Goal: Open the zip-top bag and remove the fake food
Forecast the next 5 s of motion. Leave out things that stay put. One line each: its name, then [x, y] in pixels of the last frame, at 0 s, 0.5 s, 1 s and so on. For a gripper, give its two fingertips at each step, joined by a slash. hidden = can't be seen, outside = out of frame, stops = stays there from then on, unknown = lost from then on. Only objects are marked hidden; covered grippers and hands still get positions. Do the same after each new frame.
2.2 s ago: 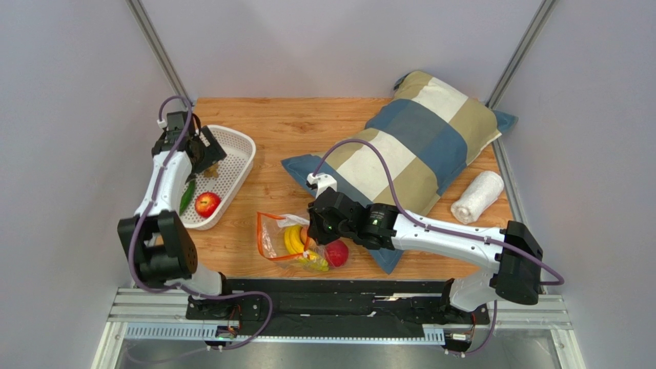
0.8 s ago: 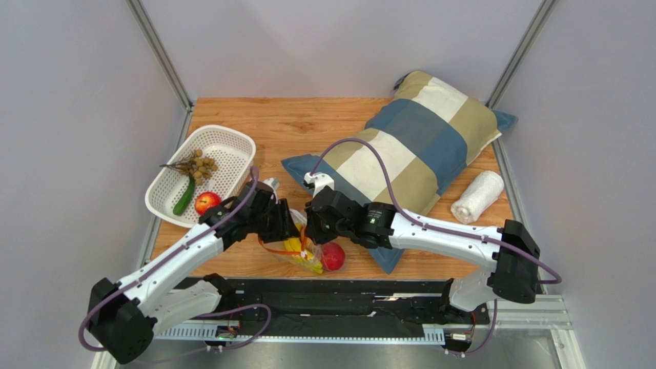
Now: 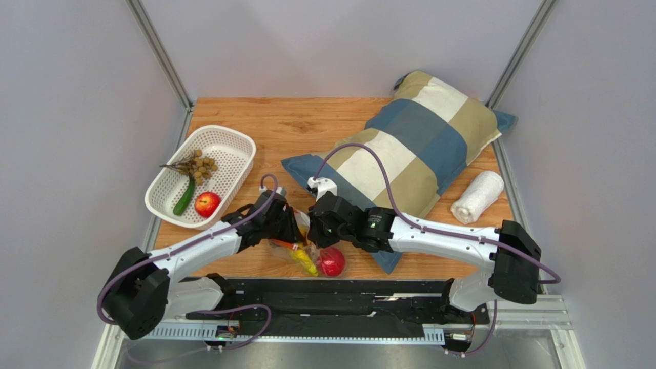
clear zip-top bag with orange zipper: [304, 247] [298, 229] [295, 248] [287, 249] [283, 248] [292, 252] [300, 258] [300, 256] [303, 253] [302, 248] [302, 248]
yellow banana bunch: [299, 249] [292, 235] [284, 249] [272, 249] [272, 248] [283, 241] [289, 220] [262, 174] [218, 135] [228, 161] [220, 173]
deep red round fruit: [330, 261] [333, 238] [321, 264] [301, 259] [297, 255] [306, 262] [314, 274] [309, 272] [313, 270] [314, 263] [314, 263]
orange peach: hidden hidden [303, 251] hidden hidden hidden [290, 268] [286, 262] [292, 257] [291, 247] [291, 247]
robot's left gripper: [294, 241]/[302, 239] [282, 226]/[290, 226] [275, 242]/[285, 242] [258, 242]/[268, 241] [259, 235]/[269, 234] [271, 236]/[278, 237] [282, 213]/[288, 216] [245, 174]/[254, 172] [198, 139]/[207, 133] [209, 158]/[218, 155] [195, 169]/[220, 157]
robot's right gripper: [309, 237]/[309, 237] [308, 232]/[308, 232] [304, 217]/[304, 217] [305, 216]/[305, 216] [308, 220]/[308, 220] [307, 218]/[307, 218] [314, 227]/[314, 227] [320, 228]/[320, 228] stops

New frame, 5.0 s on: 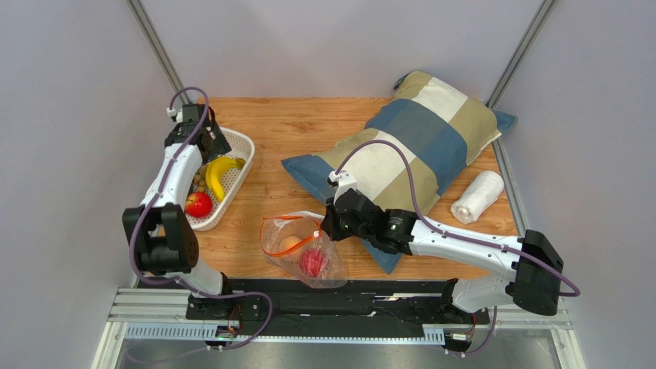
deep red round fruit: [314, 263] [314, 260] [313, 252] [311, 240] [313, 236] [315, 235] [319, 244] [323, 252] [319, 251] [309, 239] [307, 239]
orange peach: [291, 247] [290, 246] [288, 242] hidden [293, 221] [294, 219] [297, 223] [300, 227] hidden hidden hidden
robot's left gripper: [195, 166]/[220, 153] [258, 180]/[275, 179] [288, 223]/[294, 228] [298, 236]/[300, 237] [286, 222]/[289, 223] [286, 226]/[292, 227] [291, 237]/[301, 239] [297, 244]/[311, 246] [304, 250]/[319, 254] [303, 252]/[321, 256] [295, 244]/[314, 247]
robot's right gripper: [322, 226]/[322, 226] [321, 223]/[321, 223] [315, 216]/[315, 216] [311, 212]/[311, 212] [310, 212]/[310, 212] [307, 215]/[307, 215] [321, 228]/[335, 224] [339, 242]/[340, 242] [331, 250]/[332, 250] [326, 252]/[326, 252] [326, 232]/[326, 232]

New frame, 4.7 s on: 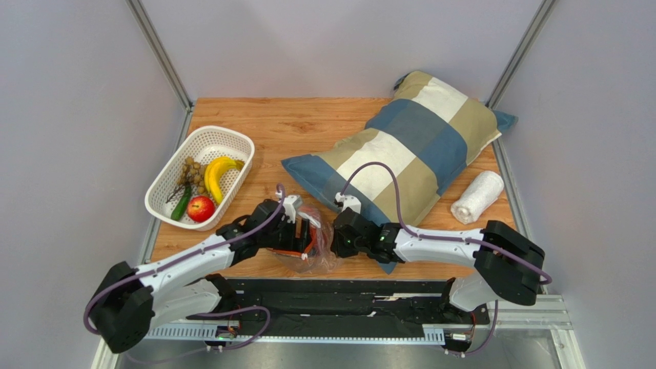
clear zip-top bag with orange zipper: [306, 243] [310, 245] [309, 244] [308, 243] [294, 245] [290, 245] [290, 245] [290, 245] [289, 245] [288, 249] [293, 249]
deep red round fruit: [309, 239] [307, 240] [304, 238] [289, 235] hidden [227, 170] [228, 174] stops
orange peach: hidden hidden hidden [309, 218] [304, 221] [302, 221] [302, 221] hidden hidden hidden [320, 235]
robot's left gripper: [299, 249]/[317, 252] [297, 244]/[316, 247] [300, 242]/[319, 245] [277, 235]/[298, 233] [211, 187]/[233, 173] [213, 169]/[232, 157] [210, 175]/[233, 158] [250, 223]/[264, 218] [267, 247]/[271, 244] [273, 242]/[276, 239] [274, 234]/[284, 226]
robot's right gripper: [332, 248]/[332, 248] [323, 234]/[323, 234] [322, 238]/[322, 238] [326, 240]/[326, 240] [325, 234]/[325, 234] [326, 230]/[326, 230] [315, 231]/[327, 228] [280, 248]/[302, 233] [292, 240]/[292, 240] [287, 238]/[287, 238] [288, 241]/[306, 234]

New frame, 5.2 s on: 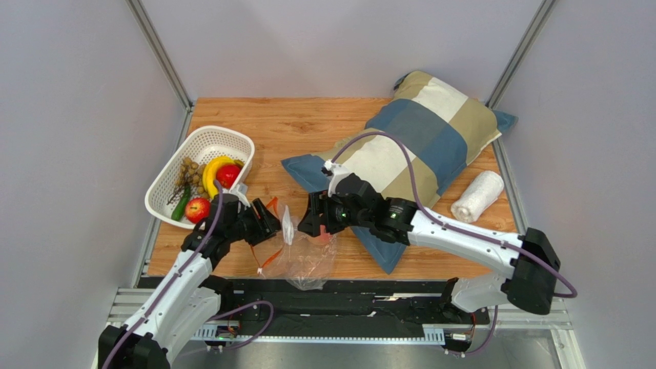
clear zip-top bag with orange zipper: [296, 248] [297, 246] [296, 244] [296, 242] [294, 239] [296, 237] [292, 233] [289, 224] stops
orange peach: [320, 235] [320, 230] [316, 226] [314, 224] [304, 221] [299, 218] [294, 214] [295, 209] [296, 205] [294, 205] [289, 207]
robot's left gripper: [276, 232]/[286, 225] [282, 234]/[292, 229] [285, 233]/[296, 228] [286, 231]/[298, 225] [285, 232]/[298, 225] [284, 228]/[299, 220] [286, 228]/[302, 219] [287, 218]/[287, 218] [276, 221]/[286, 217] [272, 217]/[278, 214] [272, 217]/[287, 210]
robot's right gripper: [299, 227]/[317, 222] [332, 234]/[336, 233] [322, 238]/[325, 238] [324, 221]/[329, 220] [317, 229]/[322, 227] [316, 209]/[321, 207] [307, 220]/[310, 218] [314, 221]/[316, 221] [314, 214]/[316, 214] [302, 194]/[304, 193] [303, 195]/[304, 194]

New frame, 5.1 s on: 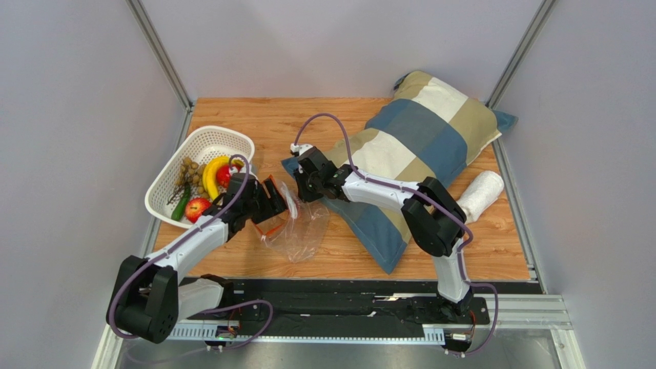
clear zip-top bag with orange zipper: [291, 220] [292, 219] [293, 221] [290, 230] [290, 236] stops
orange peach: [288, 207] [287, 208] [285, 213] [283, 225] [282, 231] [281, 233] [279, 234] [259, 227] [222, 191] [223, 158] [235, 151]
robot's left gripper: [273, 213]/[289, 205] [277, 210]/[292, 202] [281, 214]/[297, 206] [280, 224]/[296, 216] [279, 231]/[296, 223] [281, 235]/[296, 226] [282, 236]/[295, 228] [252, 223]/[269, 214] [201, 187]/[216, 172] [194, 157]/[214, 140] [251, 171]/[275, 164]
robot's right gripper: [300, 197]/[302, 196] [298, 198]/[300, 197] [298, 202]/[299, 202] [309, 206]/[310, 205] [312, 235]/[313, 235] [302, 236]/[303, 236] [301, 234]/[302, 234] [307, 226]/[307, 226] [300, 217]/[311, 213] [321, 222]/[342, 215] [367, 223]/[391, 222]

